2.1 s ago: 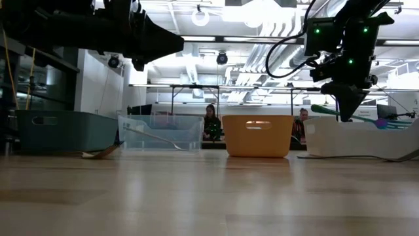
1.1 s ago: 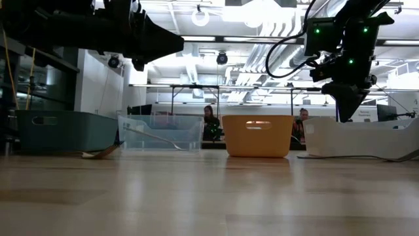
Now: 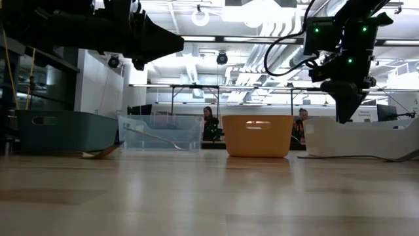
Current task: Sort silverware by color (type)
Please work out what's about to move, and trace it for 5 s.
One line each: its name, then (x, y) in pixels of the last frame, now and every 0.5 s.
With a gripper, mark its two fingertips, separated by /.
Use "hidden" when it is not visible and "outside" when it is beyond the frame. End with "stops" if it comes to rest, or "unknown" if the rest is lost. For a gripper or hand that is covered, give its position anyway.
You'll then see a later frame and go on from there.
white plastic bin: (362, 139) (362, 139) (359, 139) (356, 139) stops
gold fork: (83, 153) (83, 153) (83, 153) (83, 153) (83, 153) (83, 153) (83, 153) (83, 153) (83, 153) (83, 153) (97, 138)
robot's left gripper: (183, 46)/(184, 42) (183, 46)/(184, 42) (183, 46)/(184, 41) (183, 46)/(184, 41) (183, 45)/(184, 41) (183, 44)/(183, 39) (179, 57)/(176, 52) (109, 69)/(90, 60) (121, 125)/(113, 137) (119, 142)/(115, 157) (114, 153)/(113, 155)
robot's right gripper: (342, 123)/(344, 122) (333, 122)/(333, 122) (313, 136)/(313, 136) (310, 126)/(310, 126) (294, 60)/(294, 60) (262, 55)/(262, 55) (253, 64)/(253, 64) stops

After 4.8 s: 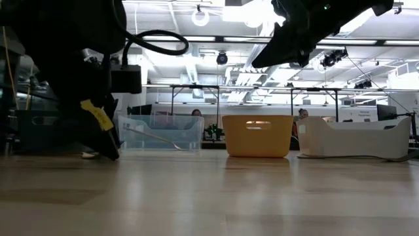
gold fork: (83, 153) (120, 115) (157, 76) (175, 51) (175, 47) (171, 85) (173, 101) (167, 131) (167, 137) stops
robot's left gripper: (118, 147)/(117, 156) (116, 127)/(116, 127) outside outside outside (192, 60)/(192, 60) (197, 82)/(197, 82) (195, 78)/(198, 76) (186, 36)/(189, 27) (163, 38)/(160, 26) (162, 34)/(158, 23)

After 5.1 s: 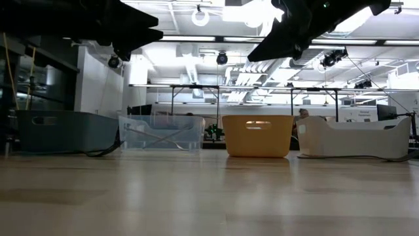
black fork: (72, 152) (72, 152) (72, 152) (72, 152) (72, 152) (73, 150) (87, 134) (129, 95) (161, 44) (166, 36) (174, 39)
robot's left gripper: (162, 34)/(158, 23) (162, 37)/(158, 27) (134, 112)/(135, 110) (130, 137)/(127, 141) (119, 150)/(116, 154) (115, 156)/(113, 157) (126, 140)/(125, 140) (174, 53)/(174, 53) outside outside outside
robot's right gripper: (249, 59)/(249, 59) (249, 59)/(249, 59) (249, 58)/(249, 58) (249, 59)/(249, 59) (249, 59)/(249, 59) (249, 59)/(249, 59) (249, 59)/(249, 59) (249, 59)/(249, 59) (241, 52)/(241, 52) (211, 36)/(212, 36) (185, 30)/(188, 40)

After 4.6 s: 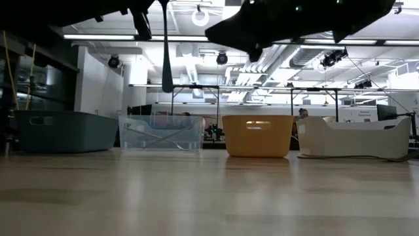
black fork: (166, 37) (175, 40) (184, 43) (193, 46) (219, 50) (263, 45) (275, 34) (275, 34) (275, 35) (273, 42) (275, 52)
robot's left gripper: outside outside outside outside outside outside outside (152, 0)/outside (152, 0)/outside (155, 11)/(157, 9) (153, 33)/(158, 35)
robot's right gripper: (206, 34)/(207, 37) (182, 28)/(186, 38) (180, 33)/(184, 42) (183, 40)/(183, 40) (209, 49)/(209, 49) (262, 34)/(262, 34) (269, 29)/(269, 29) (269, 29)/(269, 29) (269, 29)/(269, 29) (268, 43)/(268, 43) (271, 54)/(271, 54)

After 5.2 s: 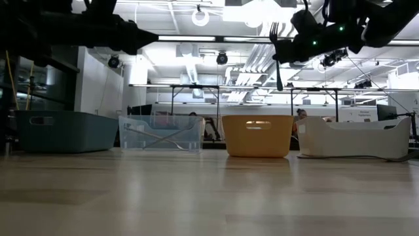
black fork: (277, 56) (266, 72) (256, 91) (255, 109) hidden hidden hidden hidden hidden hidden hidden
robot's left gripper: (152, 35)/(158, 37) (152, 36)/(158, 37) (153, 31)/(158, 27) (148, 10)/(151, 3) outside (137, 2)/outside (159, 20)/(155, 6) (165, 10)/outside (167, 15)/(161, 2) (167, 15)/(161, 2) (160, 11)/outside
robot's right gripper: (273, 58)/(273, 58) (262, 69)/(262, 69) (248, 88)/(248, 88) (249, 113)/(249, 114) (246, 104)/(251, 110) (262, 69)/(265, 74) (255, 27)/(256, 34) (244, 35)/(245, 42) (244, 27)/(244, 33) stops

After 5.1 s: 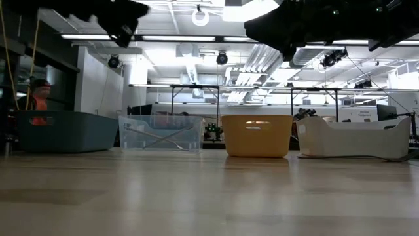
gold fork: hidden hidden hidden hidden hidden hidden hidden (96, 56) (165, 49) (178, 46) (178, 46)
robot's left gripper: (149, 9)/outside outside outside outside outside outside outside (85, 67)/(85, 67) (181, 39)/(181, 39) (181, 33)/(181, 33) (182, 36)/(182, 36)

